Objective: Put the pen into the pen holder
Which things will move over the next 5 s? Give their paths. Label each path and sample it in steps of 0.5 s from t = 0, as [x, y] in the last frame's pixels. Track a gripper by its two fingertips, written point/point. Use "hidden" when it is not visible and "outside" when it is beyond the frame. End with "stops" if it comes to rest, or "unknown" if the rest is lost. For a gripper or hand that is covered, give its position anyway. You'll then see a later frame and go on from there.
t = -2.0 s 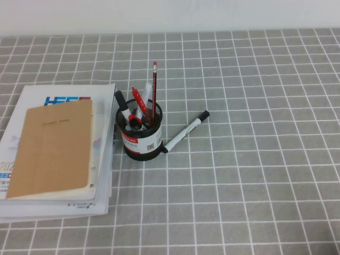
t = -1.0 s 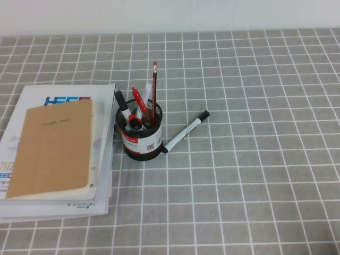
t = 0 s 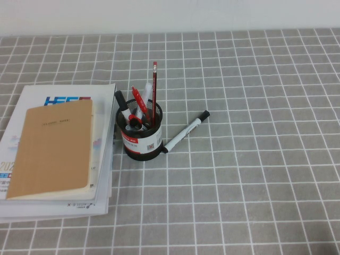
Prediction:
white marker pen with black cap: [186, 132] [186, 132] [186, 132] [186, 132] [186, 132] [186, 132] [186, 132] [186, 132] [186, 132] [186, 132] [193, 134]
robot's right gripper: outside outside outside outside outside [311, 134]/[311, 134] [239, 127]/[239, 127] [199, 121]/[201, 121] [184, 119]/[197, 123] [197, 113]/[208, 117] [194, 120]/[204, 125]

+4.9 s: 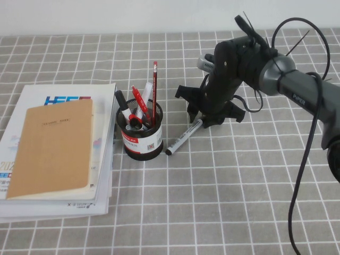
white marker pen with black cap: [188, 133] [215, 135] [229, 107] [192, 69] [168, 81] [151, 104] [135, 128] [131, 133] stops
robot's right gripper: [194, 120]/[205, 124] [210, 125]/[215, 126] [225, 87]/[230, 87] [207, 42]/[212, 39] [131, 63]/[135, 60] [129, 80]/[137, 73] [134, 65]/[138, 61] [202, 55]/[202, 55] [285, 80]/[285, 80] outside outside

